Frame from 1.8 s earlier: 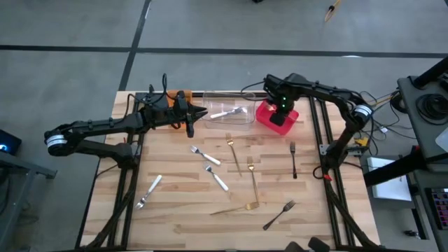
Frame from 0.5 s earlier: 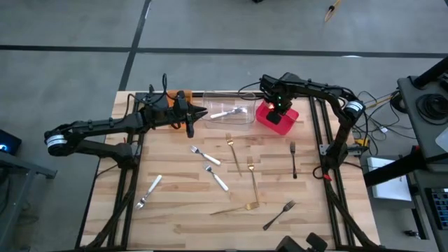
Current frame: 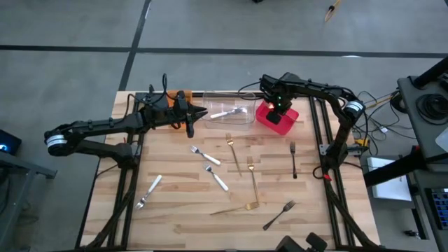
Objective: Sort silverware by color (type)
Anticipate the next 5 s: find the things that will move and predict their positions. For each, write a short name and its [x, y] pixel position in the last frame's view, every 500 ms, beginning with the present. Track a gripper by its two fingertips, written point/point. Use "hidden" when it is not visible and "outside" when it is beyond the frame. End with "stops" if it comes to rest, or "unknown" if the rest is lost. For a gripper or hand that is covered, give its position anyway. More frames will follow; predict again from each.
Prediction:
robot's left gripper: [207, 110]/[208, 112] [207, 110]/[208, 112] [207, 110]/[208, 112] [207, 110]/[208, 112] [207, 110]/[208, 112] [207, 110]/[207, 112] [209, 129]/[209, 131] [217, 146]/[218, 148] [209, 158]/[209, 160] [211, 160]/[211, 163] [212, 154]/[211, 161]
robot's right gripper: [281, 113]/[281, 113] [280, 112]/[280, 112] [280, 112]/[280, 112] [279, 113]/[281, 110] [271, 104]/[274, 102] [246, 107]/[247, 105] [241, 133]/[242, 130] [246, 138]/[246, 135] [251, 139]/[252, 136] stops

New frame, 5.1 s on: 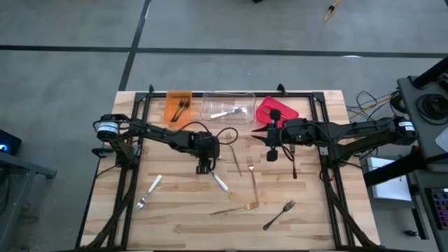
white-handled fork: [206, 155] hidden hidden hidden [221, 155] [217, 159] [217, 157] [218, 155] [221, 150] [224, 136] [224, 114]
robot's left gripper: [212, 153]/[211, 161] [213, 151]/[213, 158] [215, 154]/[215, 155] [219, 157]/[219, 157] [225, 159]/[225, 159] [222, 162]/[222, 162] [224, 157]/[224, 157] [225, 155]/[225, 155] [225, 151]/[225, 152] [214, 139]/[214, 145] [200, 131]/[201, 136]
robot's right gripper: [252, 135]/[252, 132] [252, 130]/[252, 127] [252, 130]/[252, 127] [249, 137]/[249, 135] [242, 140]/[242, 138] [235, 152]/[235, 148] [229, 160]/[227, 149] [217, 158]/[216, 149] [217, 155]/[217, 154] [223, 137]/[223, 136] [219, 108]/[219, 107]

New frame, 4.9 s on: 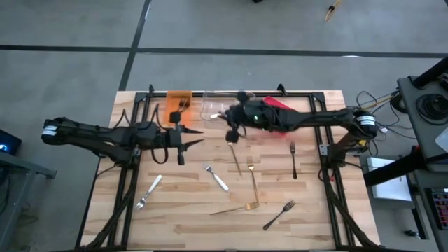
white-handled fork: [223, 116] [227, 104] hidden hidden hidden hidden hidden [225, 107] stops
robot's left gripper: [203, 133]/[204, 138] [187, 123]/[189, 128] stops
robot's right gripper: [219, 114]/[219, 113] [220, 99]/[221, 98] [227, 101]/[228, 101] [229, 101]/[230, 100] [230, 101]/[230, 100] [229, 101]/[230, 100] [228, 102]/[231, 100] [229, 102]/[231, 100] [228, 103]/[231, 100] [228, 102]/[230, 100] [222, 106]/[223, 104]

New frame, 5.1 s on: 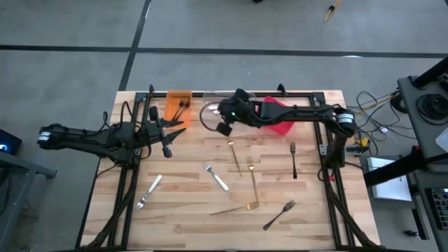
robot's left gripper: [184, 123]/[186, 128] [185, 123]/[186, 128] [187, 125]/[188, 130] [197, 137]/[198, 141] [201, 142]/[202, 146] [205, 142]/[207, 145] [200, 148]/[203, 151] [190, 158]/[193, 161] [179, 169]/[182, 172] [167, 174]/[170, 177] [169, 172]/[173, 175]
robot's right gripper: [222, 109]/[223, 107] [235, 118]/[236, 116] [252, 120]/[253, 118] [256, 118]/[257, 116] [257, 119]/[258, 116] [260, 124]/[260, 122] [259, 120]/[260, 118] [258, 120]/[259, 117] [256, 115]/[257, 113] stops

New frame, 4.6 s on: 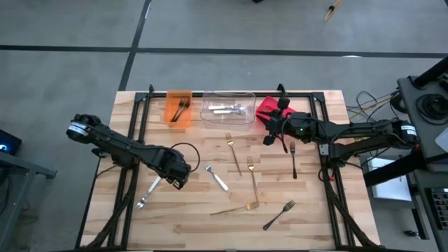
robot's left gripper: [168, 174]/[171, 176] [170, 171]/[173, 173] [172, 167]/[175, 169] [181, 168]/[184, 170] [186, 173]/[189, 176] [170, 183]/[173, 186] [158, 183]/[162, 186] [150, 181]/[156, 187] [152, 181]/[158, 187] [154, 178]/[160, 184] [153, 177]/[158, 183]
robot's right gripper: [256, 114]/[257, 112] [256, 114]/[256, 112] [253, 117]/[254, 115] [253, 117]/[254, 115] [253, 117]/[254, 115] [253, 117]/[254, 115] [253, 117]/[254, 115] [253, 117]/[254, 115] [253, 117]/[254, 115] [249, 126]/[249, 124] [243, 142]/[244, 139]

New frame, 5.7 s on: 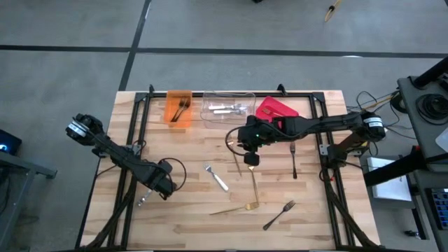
white-handled fork: [150, 191] hidden hidden hidden [204, 168] [205, 167] [211, 159] hidden hidden hidden hidden
robot's left gripper: [156, 180]/[158, 183] [169, 177]/[169, 177] [188, 170]/[188, 170] [205, 162]/[205, 162] [209, 162]/[209, 162] [210, 162]/[210, 162] [208, 159]/[209, 162] [199, 140]/[201, 147] [191, 141]/[192, 146] [185, 137]/[186, 141] [192, 148]/[192, 153]
robot's right gripper: [238, 145]/[238, 143] [234, 147]/[234, 145] [226, 147]/[227, 145] [217, 162]/[217, 159] [210, 168]/[207, 159] [205, 167]/[203, 164] [205, 163]/[205, 162] [214, 146]/[214, 145] [223, 124]/[223, 124] [221, 101]/[222, 100] [223, 102]/[223, 101]

